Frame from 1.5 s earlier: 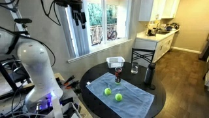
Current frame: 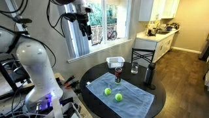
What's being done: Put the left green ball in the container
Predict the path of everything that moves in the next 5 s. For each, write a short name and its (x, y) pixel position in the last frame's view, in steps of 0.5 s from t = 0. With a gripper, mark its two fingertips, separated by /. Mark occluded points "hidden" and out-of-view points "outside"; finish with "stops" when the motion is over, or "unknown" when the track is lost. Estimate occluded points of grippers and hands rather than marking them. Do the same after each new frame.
gripper: (90, 40)/(85, 37) (94, 54)/(90, 50) (95, 64)/(91, 60) (98, 70)/(94, 66) (99, 70)/(95, 66) (100, 70)/(96, 66) (99, 80)/(98, 74) (102, 86)/(101, 81) (105, 93)/(104, 87) (108, 93)/(107, 87) (107, 93)/(107, 88)

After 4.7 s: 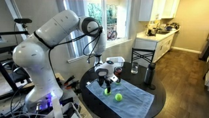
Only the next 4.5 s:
green tennis ball: (108, 91) (108, 91) (108, 87) (109, 79) (111, 72) (116, 67) (120, 65) (119, 66) (118, 69) (118, 77)
gripper: (108, 93)/(107, 86) (107, 94)/(106, 89) (108, 91)/(108, 87) (108, 80)/(107, 76) (110, 74)/(109, 70) (115, 69)/(113, 65) (118, 67)/(117, 63) (119, 68)/(117, 64) (117, 69)/(116, 65) (118, 69)/(116, 63)

